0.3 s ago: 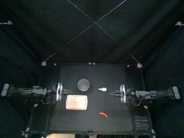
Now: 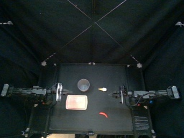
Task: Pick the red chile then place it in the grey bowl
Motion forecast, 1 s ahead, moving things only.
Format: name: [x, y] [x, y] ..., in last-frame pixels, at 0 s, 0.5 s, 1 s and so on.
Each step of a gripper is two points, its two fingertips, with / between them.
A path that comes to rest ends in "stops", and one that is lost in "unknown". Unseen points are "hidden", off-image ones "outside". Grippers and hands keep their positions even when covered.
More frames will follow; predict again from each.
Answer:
right gripper: [108, 95]/[108, 94] [107, 109]/[106, 107] [102, 115]/[105, 108]

